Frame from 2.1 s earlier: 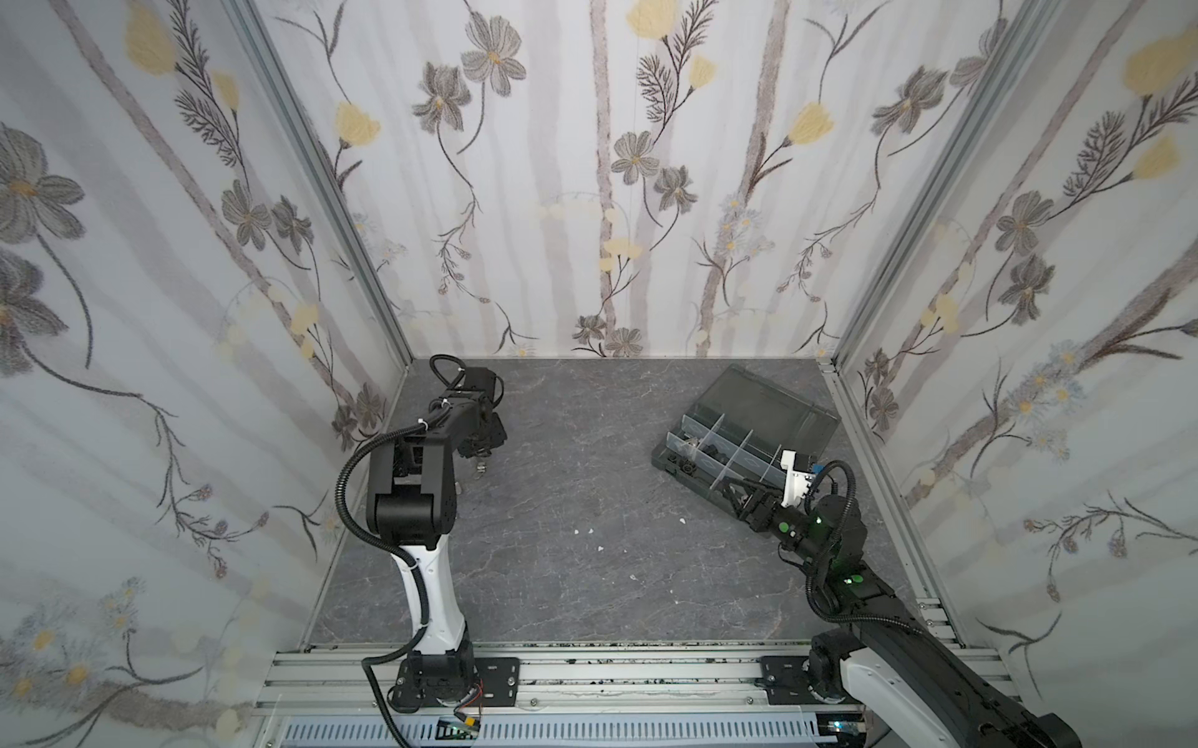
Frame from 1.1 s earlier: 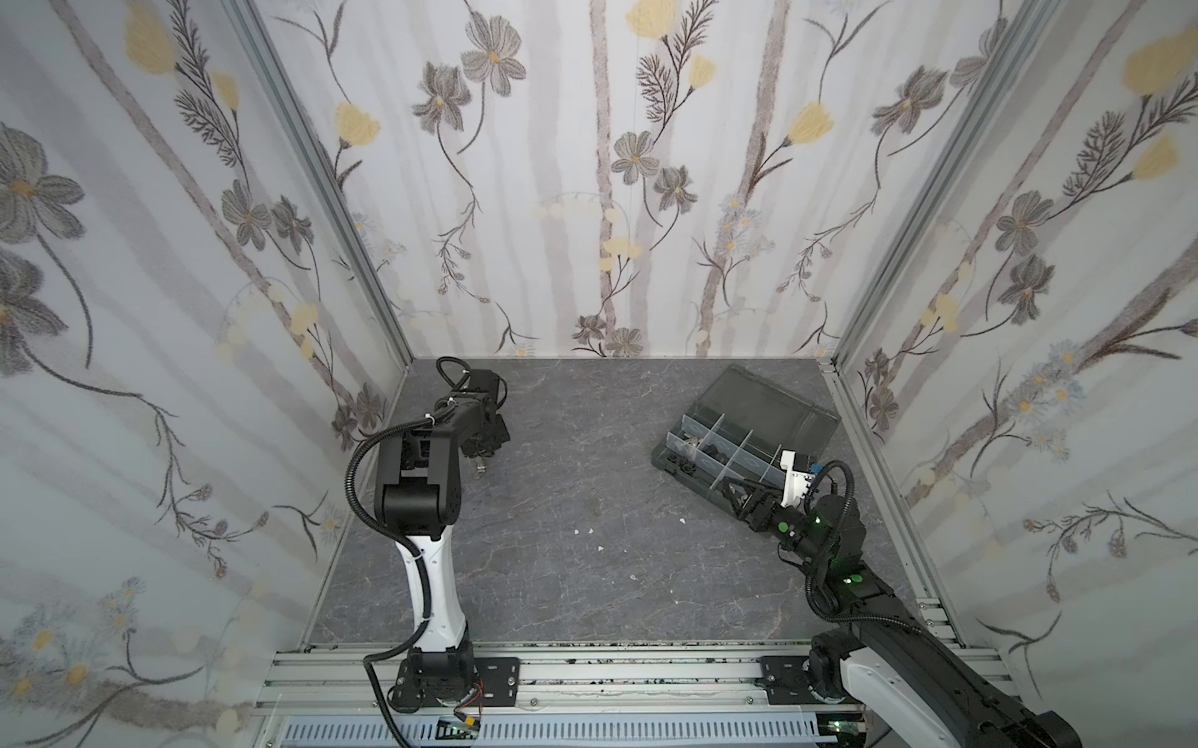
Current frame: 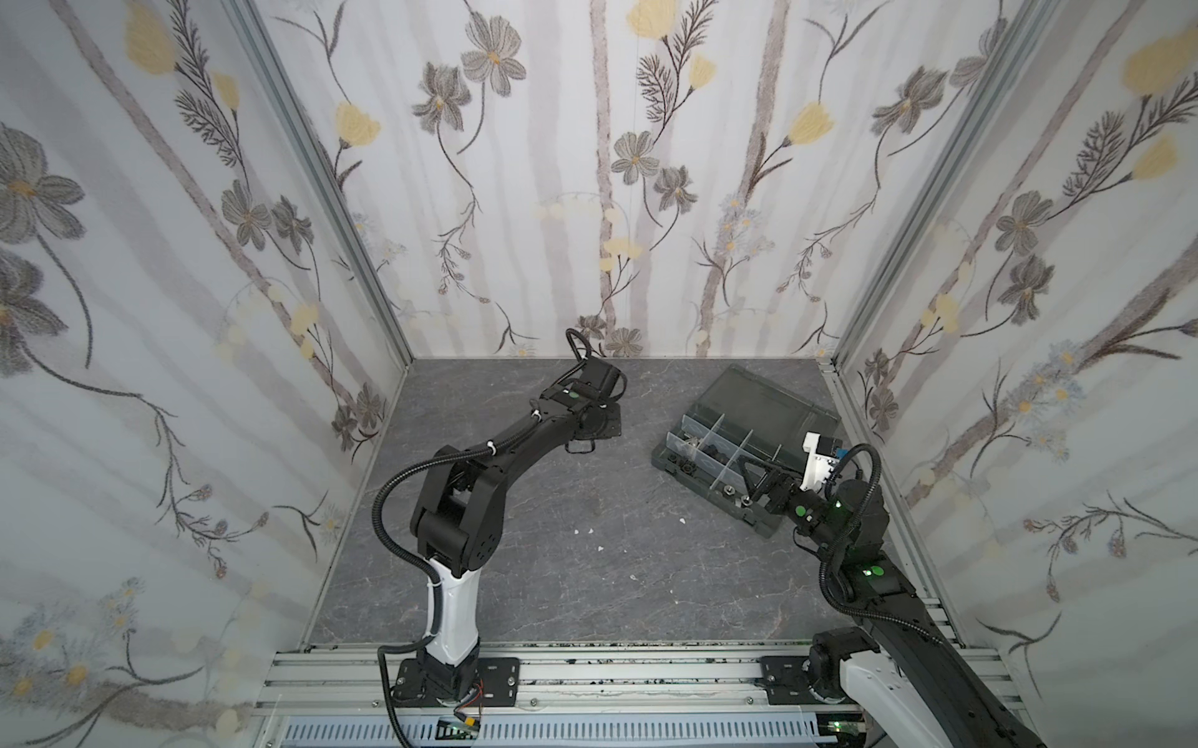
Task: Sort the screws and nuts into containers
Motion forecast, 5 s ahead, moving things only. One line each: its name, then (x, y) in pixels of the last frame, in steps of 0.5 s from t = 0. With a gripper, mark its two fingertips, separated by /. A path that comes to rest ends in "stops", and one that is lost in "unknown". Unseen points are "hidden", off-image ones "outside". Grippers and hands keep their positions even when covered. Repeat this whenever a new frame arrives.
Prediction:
robot's left gripper: (606, 425)/(610, 425) (693, 427)/(698, 428) (733, 444)/(738, 445) (743, 459)/(748, 460) (723, 427)/(750, 431) (596, 362)/(637, 358) (477, 407)/(529, 400) (445, 461)/(494, 452) (442, 480)/(487, 471) (449, 491)/(490, 483) (455, 493)/(494, 484)
robot's right gripper: (740, 458)/(765, 463) (756, 457)/(778, 470) (759, 461)/(776, 478) (759, 461)/(775, 477) (752, 460)/(767, 471) (666, 478)/(690, 480) (554, 461)/(581, 456) (481, 468)/(507, 460) (470, 477)/(497, 469) (482, 468)/(494, 465) (489, 464)/(500, 461)

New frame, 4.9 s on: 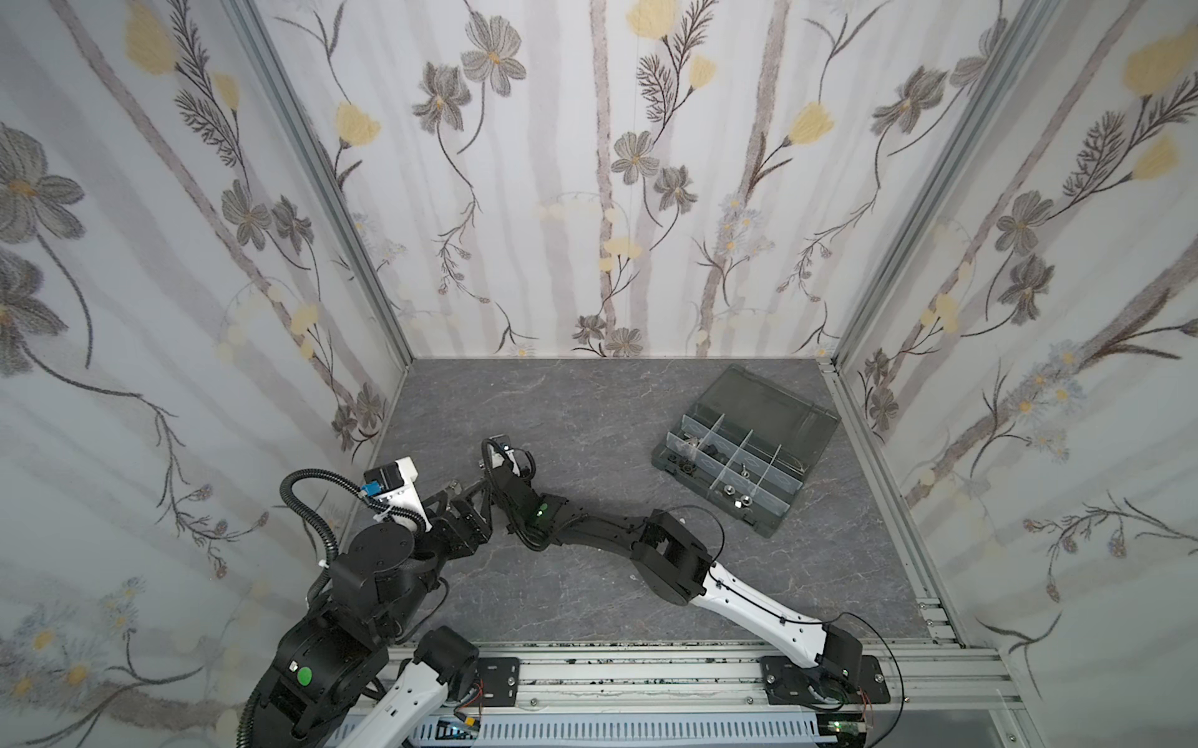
silver wing nut: (481, 466) hidden hidden hidden hidden hidden hidden hidden hidden (747, 471) (747, 471)
robot's left gripper: (451, 493)/(491, 484) (467, 489)/(503, 477) (458, 480)/(481, 467) (469, 458)/(486, 450) (477, 459)/(493, 453) (486, 459)/(491, 457) (553, 418)/(557, 418) (709, 423)/(714, 423) (750, 455)/(755, 456) (711, 436)/(735, 438) (553, 410)/(577, 403)
robot's right gripper: (487, 463)/(498, 461) (528, 465)/(547, 461) (598, 454)/(618, 451) (649, 461)/(668, 458) (673, 465)/(692, 463) (677, 466)/(697, 464) (708, 454)/(725, 457) (773, 452)/(784, 462) (772, 455)/(780, 466) (762, 450)/(770, 460) (659, 455)/(672, 460)

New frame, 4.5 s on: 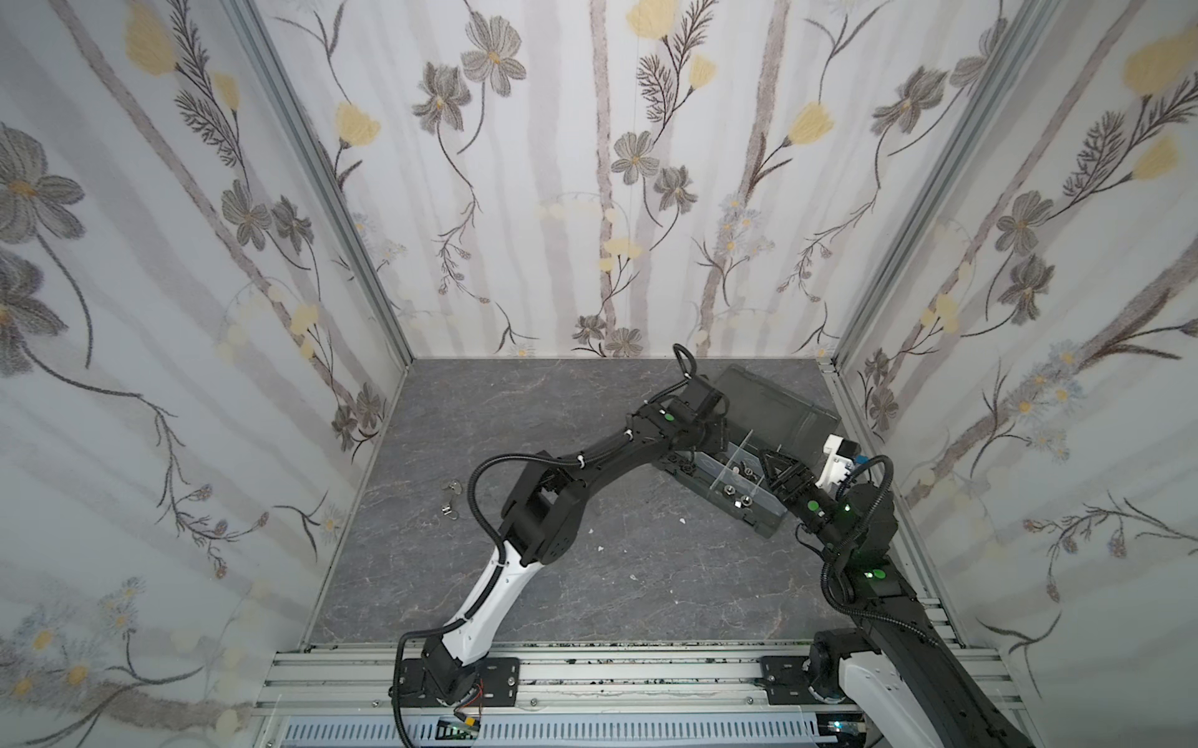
robot's left gripper: (702, 432)/(726, 434) (544, 415)/(567, 406) (440, 478)/(461, 463) (436, 487)/(453, 475) (450, 486)/(467, 475) (453, 482)/(467, 474) (460, 485)/(464, 482) (511, 442)/(514, 441) (669, 412)/(672, 412) (746, 446)/(749, 447) (733, 446)/(754, 447)
robot's right gripper: (757, 449)/(766, 459) (653, 456)/(666, 460) (580, 481)/(593, 482) (565, 502)/(577, 502) (564, 503)/(576, 502) (564, 503)/(577, 502) (565, 502)/(578, 502) (613, 471)/(624, 472) (736, 447)/(751, 452) (765, 465)/(779, 475) (756, 463)/(773, 471)

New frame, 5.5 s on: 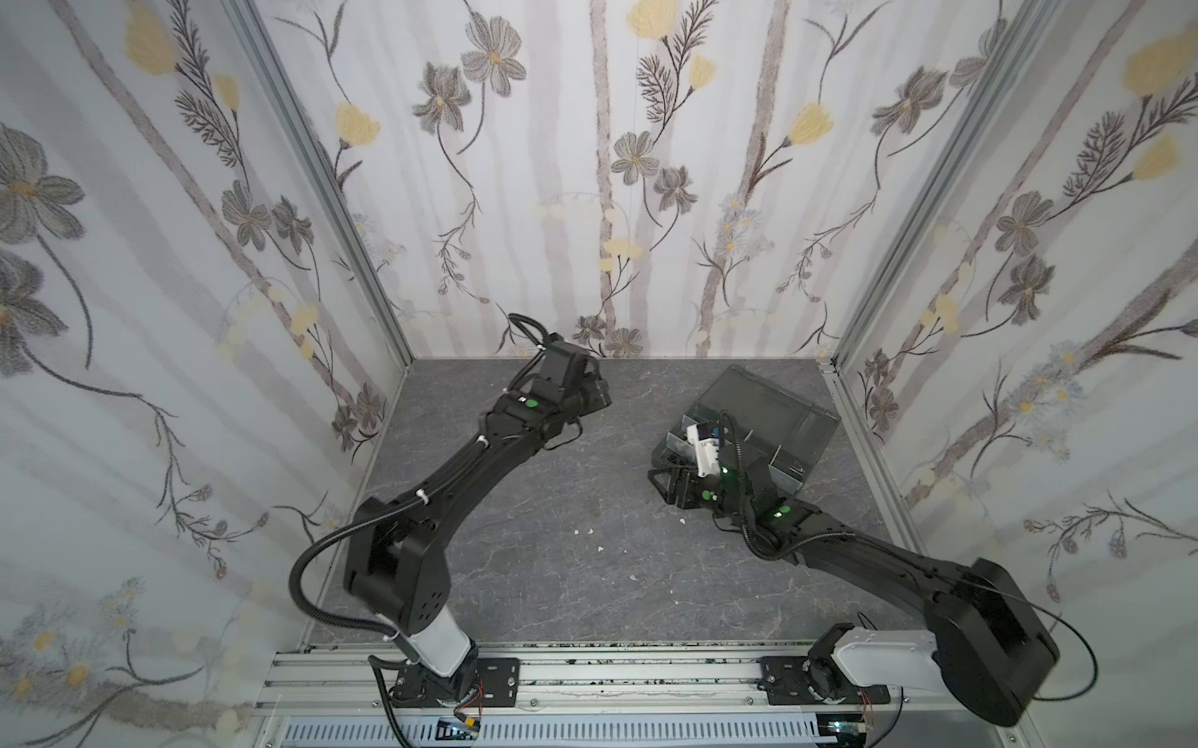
silver bolt: hidden (447, 509) hidden hidden hidden hidden hidden hidden (691, 438) stops
robot's left gripper: (578, 397)/(602, 389) (437, 500)/(458, 483) (437, 513)/(457, 500) (435, 509)/(451, 499) (440, 510)/(448, 505) (455, 495)/(459, 493) (615, 417)/(619, 417) (743, 424)/(744, 424) (678, 400)/(696, 400) (477, 417)/(517, 404) (439, 463)/(483, 451)
robot's right gripper: (646, 474)/(667, 473) (566, 497)/(586, 492) (564, 501)/(583, 496) (567, 498)/(586, 494) (571, 495)/(589, 491) (583, 485)/(601, 482) (691, 453)/(710, 456) (774, 477)/(790, 491) (760, 467)/(780, 479) (776, 458)/(817, 471) (790, 472)/(837, 483)

